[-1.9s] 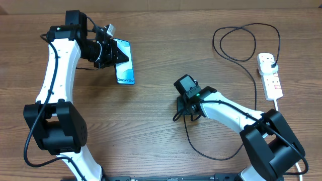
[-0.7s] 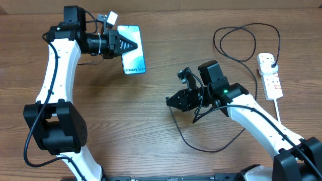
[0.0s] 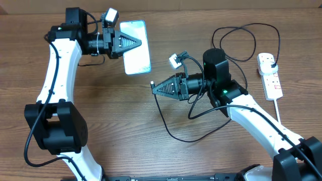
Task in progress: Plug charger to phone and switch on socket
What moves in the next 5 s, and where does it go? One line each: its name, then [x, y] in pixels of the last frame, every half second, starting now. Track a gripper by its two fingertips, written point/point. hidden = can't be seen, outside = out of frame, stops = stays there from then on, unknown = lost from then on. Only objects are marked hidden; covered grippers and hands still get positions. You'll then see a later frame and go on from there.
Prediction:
Galaxy smartphone with blue screen: [135, 47] [144, 50] [145, 50] [145, 50] [145, 51] [146, 50] [148, 51] [149, 52] [150, 53] [151, 55] [156, 59]
black charger cable connector: [153, 86] [147, 88] [147, 86] [147, 84] [147, 82] [147, 82] [148, 82] [150, 83] [151, 83] [151, 86] [155, 89]
robot's left gripper: [141, 42]/[141, 42] [149, 45]/[149, 45] [149, 45]/[149, 45] [149, 45]/[149, 45] [151, 46]/[151, 46] [151, 46]/[151, 46] [154, 47]/[154, 47] [155, 49]/[155, 48] [156, 49]/[156, 49] [162, 55]/[162, 55] [165, 58]/[165, 58]
robot's right gripper: [154, 90]/[154, 90] [148, 92]/[148, 92] [147, 86]/[147, 86] [147, 84]/[147, 84] [147, 84]/[147, 84] [148, 84]/[148, 84] [149, 83]/[149, 83] [151, 83]/[151, 83] [152, 84]/[152, 84] [160, 69]/[163, 68] [162, 72]/[164, 71]

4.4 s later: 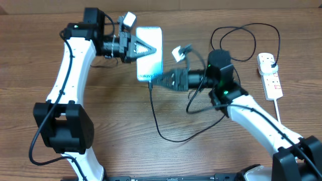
Galaxy smartphone with blue screen: [150, 54] [155, 58] [160, 63] [165, 67] [172, 75] [177, 81] [172, 83] [163, 84] [158, 86] [155, 90] [153, 91]
black charger cable connector: [150, 85] [154, 89] [157, 92] [161, 96] [167, 100] [170, 104] [167, 105] [159, 107] [154, 109] [155, 113] [154, 114]
robot's left gripper: [156, 51]/[156, 51] [165, 58]/[165, 58] [169, 58]/[169, 58] [163, 63]/[171, 61] [133, 63]/[153, 62] [116, 61]/[140, 61] stops
robot's right gripper: [154, 79]/[155, 78] [162, 71]/[165, 70] [160, 75]/[160, 75] [162, 80]/[162, 80] [174, 85]/[174, 85] [172, 94]/[172, 94] [168, 96]/[168, 96] [162, 94]/[162, 94] [155, 96]/[156, 96] stops

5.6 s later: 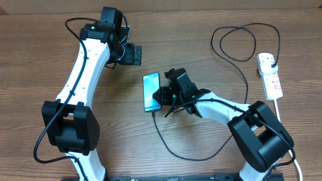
robot's right gripper: [154, 96]/[159, 96] [154, 96]/[160, 96] [156, 95]/[162, 96] [163, 100]/[169, 101] [193, 80]/[193, 80] [240, 78]/[259, 92] [280, 77]/[297, 96] [287, 70]/[303, 90] [282, 76]/[297, 95] [282, 74]/[297, 93] [279, 76]/[293, 94]

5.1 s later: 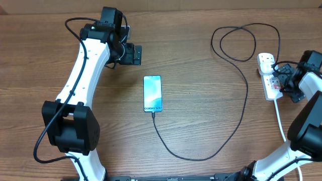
robot's right gripper: [278, 76]/[292, 94] [277, 75]/[291, 94] [276, 76]/[291, 94] [274, 76]/[289, 94] [268, 80]/[285, 97] [271, 78]/[288, 94] stops

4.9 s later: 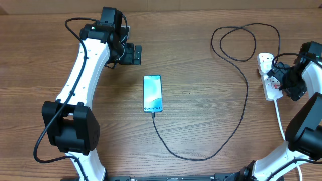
robot's left gripper: [115, 60]/[139, 60] [117, 60]/[140, 61] [115, 56]/[140, 57] [114, 54]/[139, 54] [106, 51]/[132, 53] [113, 57]/[137, 59] [130, 70]/[151, 74] [132, 72]/[153, 77] [126, 82]/[148, 87] [110, 101]/[132, 102] [108, 112]/[130, 112]

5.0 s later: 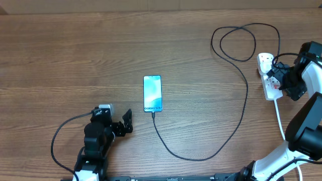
robot's left gripper: [108, 112]/[130, 112] [103, 116]/[126, 115] [94, 106]/[121, 109] [83, 106]/[111, 106] stops
robot's right gripper: [270, 78]/[288, 94] [271, 78]/[288, 94] [271, 78]/[288, 94] [271, 78]/[288, 94] [270, 78]/[288, 94] [270, 78]/[288, 94] [270, 78]/[288, 94] [272, 68]/[291, 84] [283, 49]/[307, 67] [256, 87]/[278, 102] [254, 90]/[276, 105]

